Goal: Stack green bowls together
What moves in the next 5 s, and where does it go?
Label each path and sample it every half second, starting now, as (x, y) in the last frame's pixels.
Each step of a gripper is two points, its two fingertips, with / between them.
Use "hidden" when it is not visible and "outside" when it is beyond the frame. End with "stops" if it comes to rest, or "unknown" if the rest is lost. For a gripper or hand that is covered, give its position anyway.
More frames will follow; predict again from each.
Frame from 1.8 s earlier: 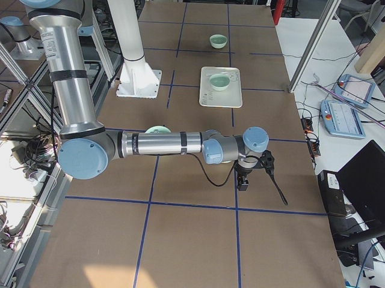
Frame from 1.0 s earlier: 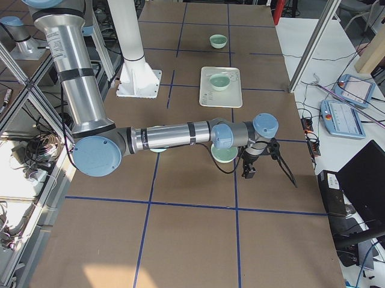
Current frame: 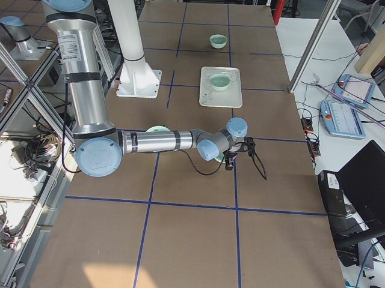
green bowl: (224, 152) (225, 150) (226, 134) (228, 96) (224, 86) (220, 79) stops
robot's left gripper: outside outside outside outside outside outside outside outside (221, 11)/(219, 14) (220, 26)/(220, 31) (220, 33)/(219, 38)
robot's right gripper: (226, 154)/(227, 168) (224, 162)/(224, 167) (227, 144)/(227, 144) (224, 99)/(224, 100) (218, 84)/(218, 85) (217, 82)/(217, 83) (218, 83)/(217, 83) (220, 78)/(217, 85) (231, 76)/(225, 89) (232, 89)/(227, 103) (232, 91)/(227, 105)

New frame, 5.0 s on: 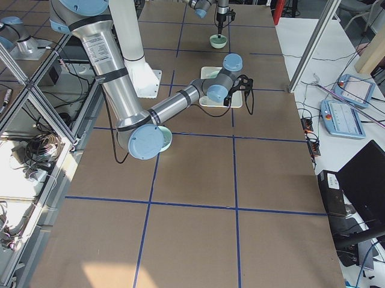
green bowl: (218, 41) (220, 42) (225, 45) (226, 52) (223, 64) (221, 73) (220, 75) stops
robot's left gripper: (220, 33)/(219, 38) (219, 37)/(219, 37) (223, 36)/(223, 36) (224, 54)/(224, 54) (219, 66)/(220, 66) (220, 67)/(220, 67) (220, 69)/(220, 70) (224, 61)/(226, 65) (227, 40)/(226, 43) (231, 10)/(226, 16) outside
robot's right gripper: (232, 91)/(227, 105) (232, 92)/(227, 106) (234, 98)/(230, 113) (238, 110)/(235, 125) (238, 112)/(235, 127) (238, 111)/(235, 126) (237, 111)/(234, 126) (237, 110)/(234, 125) (242, 125)/(241, 142) (245, 155)/(248, 174) (241, 176)/(246, 196)

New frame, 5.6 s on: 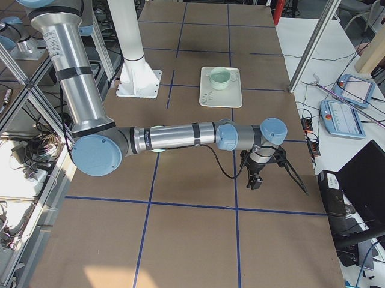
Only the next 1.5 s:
robot's right gripper: (242, 167)/(248, 186) (236, 161)/(242, 180) (231, 164)/(237, 183) (228, 167)/(233, 186)

